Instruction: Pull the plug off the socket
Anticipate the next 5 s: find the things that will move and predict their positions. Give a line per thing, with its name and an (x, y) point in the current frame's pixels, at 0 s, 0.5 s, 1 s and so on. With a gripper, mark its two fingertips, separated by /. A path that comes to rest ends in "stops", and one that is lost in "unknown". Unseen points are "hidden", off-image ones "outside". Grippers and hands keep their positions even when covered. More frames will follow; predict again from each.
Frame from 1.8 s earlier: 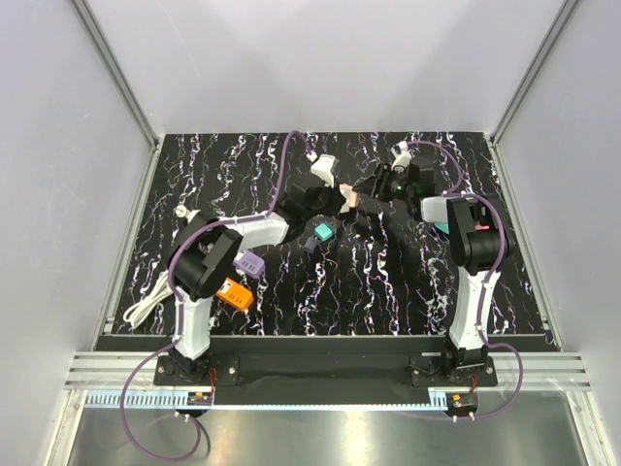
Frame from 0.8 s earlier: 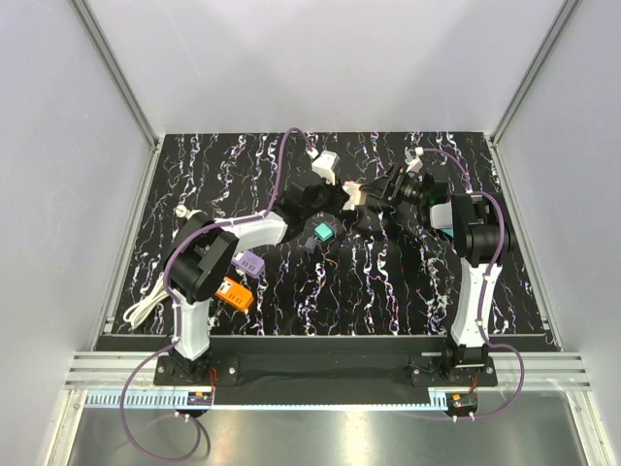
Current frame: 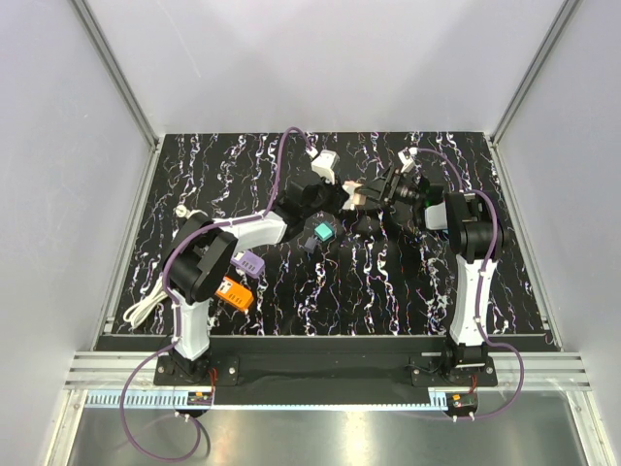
peach cube socket: (354, 193) (354, 192) (353, 189) (360, 173) (364, 164) stops
white square plug: (347, 196) (347, 195) (346, 192) (346, 186) (334, 201) (316, 250) (314, 270) (314, 275) stops
yellow plug: hidden hidden (345, 177) (368, 170) (380, 167) stops
robot's left gripper: (344, 194)/(348, 195) (344, 193)/(348, 194) (339, 193)/(343, 194) (347, 178)/(352, 179) (333, 192)/(337, 193) (310, 245)/(314, 246) (315, 267)/(319, 268) (302, 266)/(318, 267) (301, 240)/(331, 243) (335, 175)/(361, 172) (342, 181)/(362, 170)
robot's right gripper: (356, 191)/(361, 194) (356, 191)/(360, 194) (352, 192)/(359, 195) (363, 197)/(363, 197) (366, 199)/(369, 201) (371, 189)/(375, 190) (372, 187)/(375, 188) (375, 183)/(378, 185) (385, 182)/(390, 186) (388, 182)/(395, 188) (393, 179)/(399, 185)

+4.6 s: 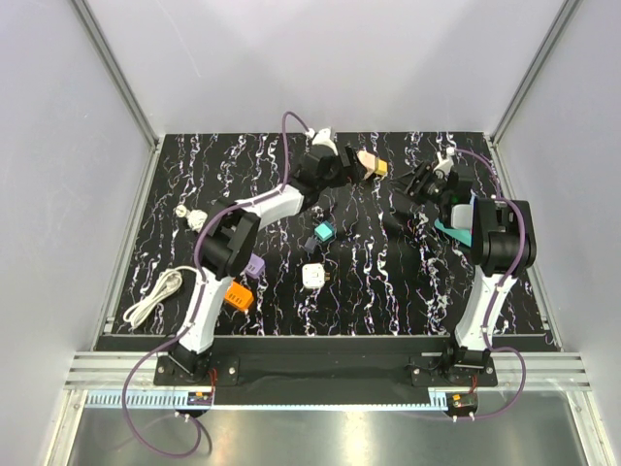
peach cube socket: (364, 164) (364, 164) (364, 164) (357, 170) (350, 177) (339, 178) (339, 180) (340, 181) (340, 182) (337, 184) (336, 187)
yellow plug: (380, 167) (380, 167) (380, 167) (373, 174) (366, 182) (356, 182) (355, 184) (356, 185) (356, 185) (353, 188) (353, 190)
robot's left gripper: (339, 174)/(364, 169) (343, 180)/(363, 167) (353, 172)/(368, 159) (355, 172)/(365, 163) (341, 184)/(349, 176) (331, 184)/(335, 177) (333, 186)/(336, 179) (335, 187)/(338, 180) (334, 188)/(337, 181) (331, 189)/(334, 183) (330, 193)/(333, 186)
robot's right gripper: (389, 182)/(396, 188) (393, 179)/(399, 185) (393, 178)/(399, 184) (392, 180)/(398, 187) (383, 183)/(390, 191) (368, 184)/(375, 193) (357, 186)/(362, 192) (355, 185)/(358, 191) stops

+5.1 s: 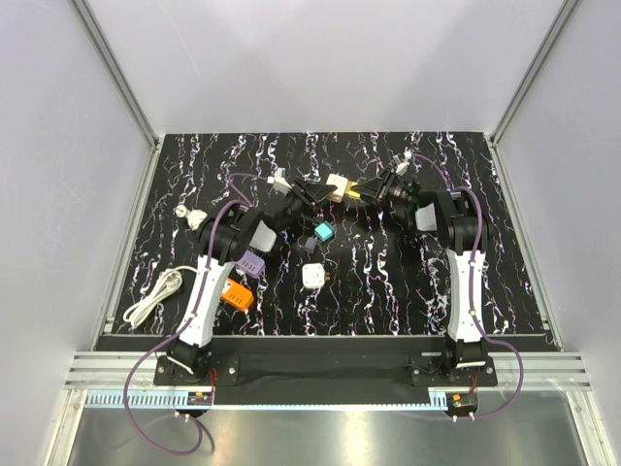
peach cube socket: (336, 187) (335, 190) (334, 191) (334, 192) (335, 194) (321, 187) (310, 183) (310, 185) hidden hidden hidden
yellow plug: (353, 190) (352, 191) (350, 193) (351, 195) (351, 197) (362, 196) (371, 192) (365, 193) (347, 196) (344, 216) (342, 232)
robot's left gripper: (330, 193)/(333, 186) (328, 196)/(332, 187) (326, 196)/(330, 186) (327, 197)/(331, 188) (326, 199)/(330, 189) (301, 187)/(304, 177) (303, 189)/(308, 179) (299, 192)/(312, 183) (279, 210)/(295, 202) (258, 228)/(273, 216) (245, 231)/(261, 218)
robot's right gripper: (353, 189)/(354, 192) (352, 190)/(353, 193) (351, 191)/(352, 194) (352, 191)/(353, 195) (353, 194)/(353, 198) (374, 190)/(375, 194) (370, 190)/(372, 193) (364, 191)/(366, 194) (348, 195)/(351, 197) (340, 217)/(344, 218) (340, 241)/(345, 243)

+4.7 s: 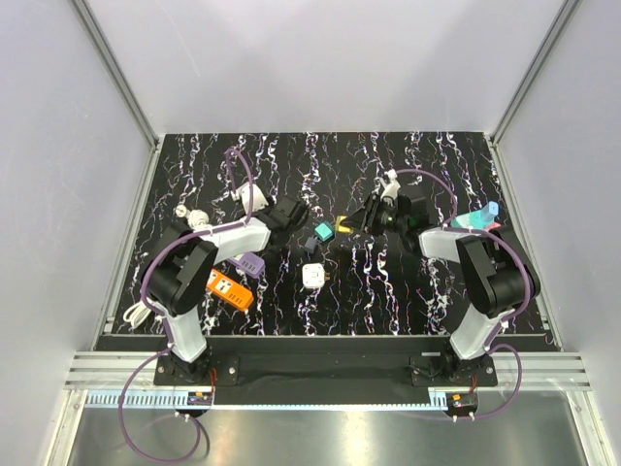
yellow plug: (343, 224) (341, 237) (338, 250) (339, 253) stops
robot's left gripper: (252, 231)/(267, 219) (241, 236)/(263, 217) (243, 226)/(269, 206) (252, 229)/(281, 215) (264, 248)/(293, 242) (282, 274)/(306, 273) (310, 274)/(335, 278) (324, 245)/(346, 250) (345, 241)/(363, 243) (354, 234)/(370, 237) (347, 221)/(362, 227)
robot's right gripper: (342, 223)/(347, 225) (337, 245)/(341, 246) (335, 249)/(340, 251) (331, 248)/(346, 253) (344, 246)/(369, 252) (377, 251)/(407, 260) (431, 248)/(458, 269) (464, 236)/(487, 260) (471, 212)/(493, 235) (473, 213)/(496, 235) (478, 217)/(500, 239)

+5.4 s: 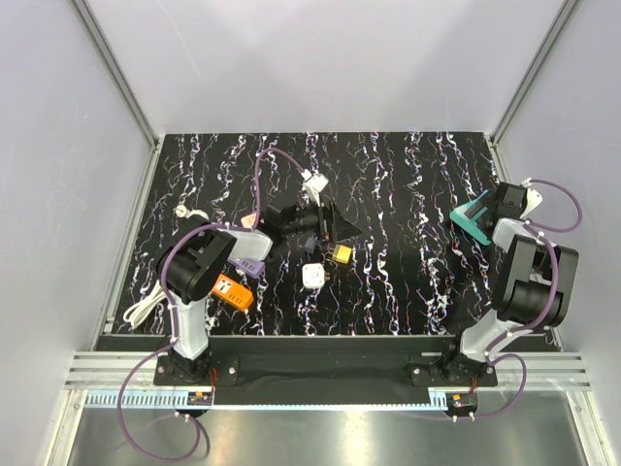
teal triangular socket: (475, 219) (472, 215) (465, 210) (460, 207) (460, 207) (458, 207) (444, 212) (407, 239) (405, 245) (404, 252) (404, 252)
coral pink plug: hidden (480, 223) (468, 215) (457, 208) (457, 208) (454, 207) (434, 212) (394, 239) (392, 238) (389, 236) (388, 235)
light blue plug: hidden hidden hidden hidden (481, 198) (479, 199) (464, 210) (427, 238) (420, 248) (411, 259) (411, 259)
robot's left gripper: (348, 224)/(361, 231) (348, 225)/(361, 232) (348, 225)/(361, 233) (347, 227)/(360, 235) (348, 227)/(360, 235) (348, 228)/(360, 235) (349, 228)/(360, 236) (352, 235)/(367, 240) (358, 264)/(381, 267) (370, 250)/(398, 251) (369, 251)/(399, 252)
robot's right gripper: (476, 216)/(498, 237) (468, 204)/(490, 224) (428, 204)/(450, 220) (484, 163)/(505, 186) (482, 170)/(500, 191) (472, 178)/(488, 197) (458, 197)/(472, 214) (428, 231)/(444, 249) (424, 240)/(433, 254) (417, 250)/(429, 267) (421, 242)/(432, 258)

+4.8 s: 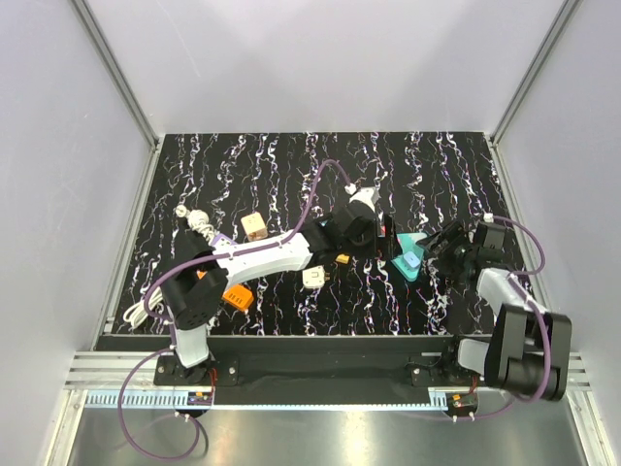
teal triangular socket: (404, 252) (404, 252) (405, 249) (407, 247) (409, 245) (410, 244) (408, 244) (406, 243) (404, 242) stops
coral pink plug: (388, 235) (388, 235) (386, 231) (389, 225) (393, 220) (397, 216) (397, 217) (397, 218) (400, 212) (407, 201) (413, 191)
light blue plug: (411, 259) (411, 259) (409, 254) (405, 251) (402, 248) (399, 246) (396, 246) (393, 245) (392, 244) stops
robot's left gripper: (371, 249)/(400, 251) (371, 251)/(400, 253) (374, 250)/(402, 252) (373, 252)/(401, 251) (382, 237)/(406, 234) (385, 228)/(405, 229) (395, 229)/(399, 229) (395, 231)/(400, 231) (391, 229)/(395, 229) (388, 231)/(392, 231) (410, 203)/(414, 203)
robot's right gripper: (419, 243)/(433, 260) (418, 239)/(427, 253) (416, 239)/(421, 248) (417, 242)/(421, 248) (423, 239)/(427, 244) (423, 239)/(427, 244) (420, 240)/(424, 246) (419, 242)/(422, 246) (415, 239)/(418, 244) (412, 241)/(416, 246) (416, 236)/(421, 242)

